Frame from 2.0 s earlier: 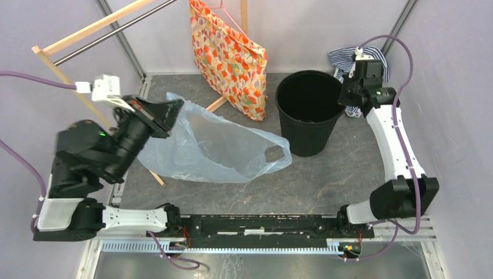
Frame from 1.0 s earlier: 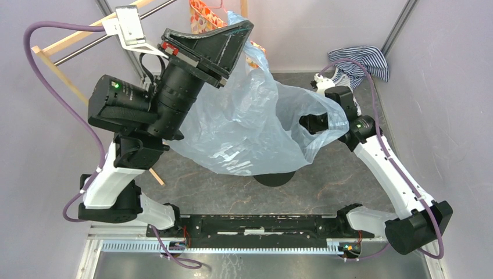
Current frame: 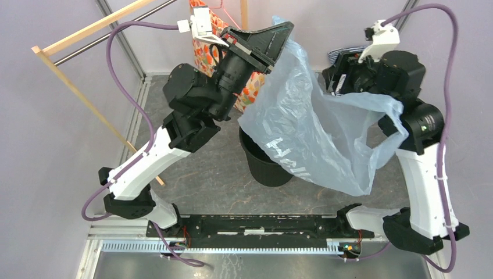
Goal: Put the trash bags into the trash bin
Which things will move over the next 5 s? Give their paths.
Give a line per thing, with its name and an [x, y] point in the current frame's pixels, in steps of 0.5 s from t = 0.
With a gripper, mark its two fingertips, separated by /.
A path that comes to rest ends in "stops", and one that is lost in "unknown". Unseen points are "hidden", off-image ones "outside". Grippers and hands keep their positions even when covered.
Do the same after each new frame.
light blue plastic trash bag: [320, 123] [295, 113] [286, 108] [279, 109] [270, 116] [262, 120] [262, 122] [263, 122] [269, 119] [271, 120] [272, 122]
robot's left gripper: [291, 21]/[291, 21] [243, 39]/[243, 39] [220, 45]/[220, 45] [220, 53]/[220, 53] [226, 55]/[226, 55] [230, 55]/[230, 55] [231, 59]/[231, 59] [231, 60]/[231, 60] [232, 60]/[232, 60] [236, 62]/[236, 62] [248, 68]/[248, 68]
robot's right gripper: [325, 70]/[348, 69] [339, 68]/[366, 68] [359, 90]/[388, 91] [328, 120]/[350, 119] [301, 118]/[310, 116] [288, 133]/[299, 129] [301, 127]/[319, 122] [307, 113]/[326, 106] [288, 116]/[302, 109] [289, 127]/[302, 122] [294, 106]/[316, 97]

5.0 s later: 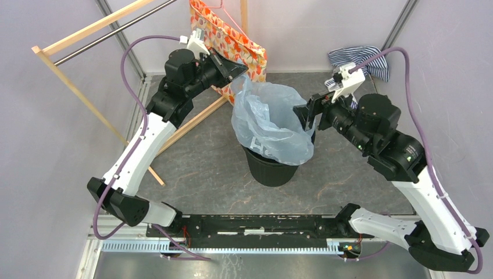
light blue plastic trash bag: [272, 122] [273, 123] [273, 123] [272, 122] [268, 122] [266, 125] [271, 128] [272, 132] stops
robot's left gripper: [248, 68]/[248, 68] [266, 69]/[266, 69] [273, 71]/[273, 71] [262, 77]/[262, 77] [244, 116]/[244, 116] [235, 130]/[235, 130] [228, 141]/[228, 141] [231, 142]/[231, 142] [232, 136]/[232, 136] stops
robot's right gripper: [294, 107]/[316, 98] [269, 96]/[286, 80] [255, 103]/[266, 92] [312, 103]/[312, 103] [301, 121]/[301, 121] [309, 106]/[309, 106] [338, 133]/[340, 132] [315, 134]/[333, 120] [290, 127]/[304, 104] [269, 144]/[277, 121] [266, 161]/[266, 161]

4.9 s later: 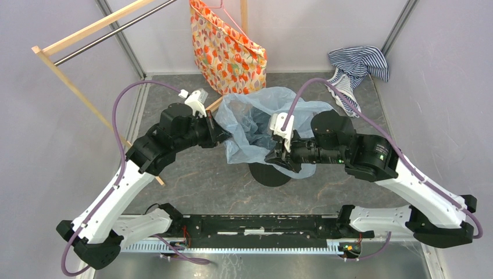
light blue plastic trash bag: [273, 132] [273, 134] [276, 131] [275, 135] [274, 136] [274, 136] [274, 129] [276, 121] stops
robot's left gripper: [231, 135]/[231, 135] [222, 141]/[222, 141] [228, 132]/[228, 132] [229, 128]/[229, 128] [229, 127]/[229, 127] [229, 127]/[229, 127] [229, 123]/[229, 123] [232, 124]/[232, 124] [229, 137]/[229, 137] [229, 145]/[229, 145] [231, 146]/[231, 146]
robot's right gripper: [265, 160]/[265, 158] [277, 182]/[277, 182] [270, 184]/[275, 164] [267, 138]/[280, 113] [274, 118]/[292, 98] [286, 110]/[298, 98] [298, 94]/[299, 93] [315, 96]/[315, 95] [311, 105]/[312, 104] [313, 107]/[324, 104] [321, 101]/[342, 96]

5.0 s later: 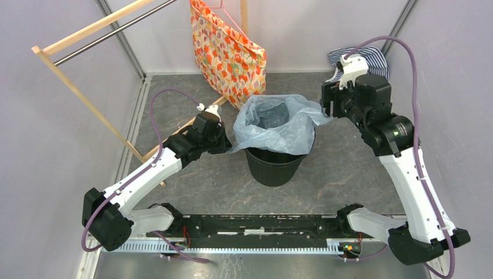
light blue plastic trash bag: [277, 124] [277, 123] [275, 123] [275, 123] [278, 127] [279, 131] [278, 134] [278, 135] [277, 135] [271, 138] [253, 145]
black trash bin: [277, 143] [277, 143] [277, 143] [277, 143] [277, 143] [277, 143] [277, 145] [277, 144] [276, 144] [270, 146] [253, 152]
robot's left gripper: [231, 146]/[231, 146] [231, 146]/[231, 146] [231, 146]/[231, 146] [232, 145]/[232, 145] [233, 146]/[233, 146] [234, 154]/[234, 154] [239, 157]/[239, 157] [242, 150]/[242, 150] [234, 147]/[234, 147] [230, 145]/[230, 145] [211, 143]/[211, 143]
robot's right gripper: [322, 100]/[343, 95] [320, 101]/[341, 95] [303, 109]/[319, 97] [309, 111]/[310, 110] [320, 135]/[320, 135] [313, 162]/[313, 162] [310, 160]/[310, 160] [305, 160]/[305, 160] [310, 160]/[310, 160] [313, 158]/[313, 158] [289, 172]/[289, 172]

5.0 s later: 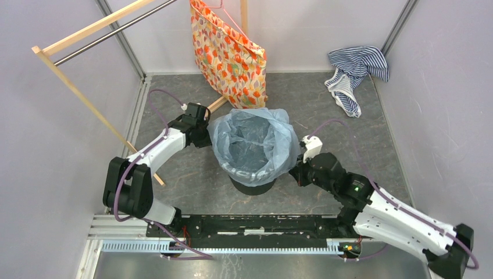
robot's left gripper: [211, 143]/[211, 143] [208, 146]/[208, 146] [208, 145]/[208, 145] [211, 135]/[211, 135] [211, 134]/[211, 134] [211, 134]/[211, 134] [212, 137]/[212, 137] [211, 154]/[211, 154] [211, 153]/[211, 153] [212, 153]/[212, 153] [213, 159]/[213, 159]
robot's right gripper: [290, 171]/[290, 171] [290, 165]/[308, 158] [286, 145]/[308, 131] [266, 113]/[277, 103] [262, 111]/[268, 105] [263, 109]/[266, 106] [274, 101]/[274, 101] [278, 113]/[285, 110] [300, 129]/[316, 125] [302, 152]/[307, 151] [312, 159]/[312, 159]

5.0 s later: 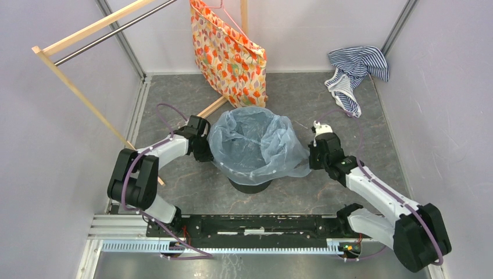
light blue plastic trash bag: [257, 146] [261, 145] [263, 144] [263, 144] [263, 144] [268, 147] [273, 149] [276, 150] [278, 150] stops
black trash bin: [250, 150] [255, 146] [258, 144] [257, 144] [257, 143] [264, 145] [271, 147] stops
robot's left gripper: [213, 160]/[213, 160] [214, 157]/[214, 157] [208, 157]/[213, 156] [202, 155]/[208, 153] [206, 153]/[210, 151] [230, 154]/[230, 154] [238, 165]/[238, 165] stops
robot's right gripper: [311, 160]/[311, 160] [325, 157]/[325, 157] [324, 155]/[333, 155] [318, 149]/[338, 148] [312, 120]/[335, 118] [270, 122]/[291, 111] [263, 143]/[286, 130] [268, 150]/[290, 138] [267, 154]/[288, 143] [266, 159]/[286, 148] [265, 161]/[284, 149]

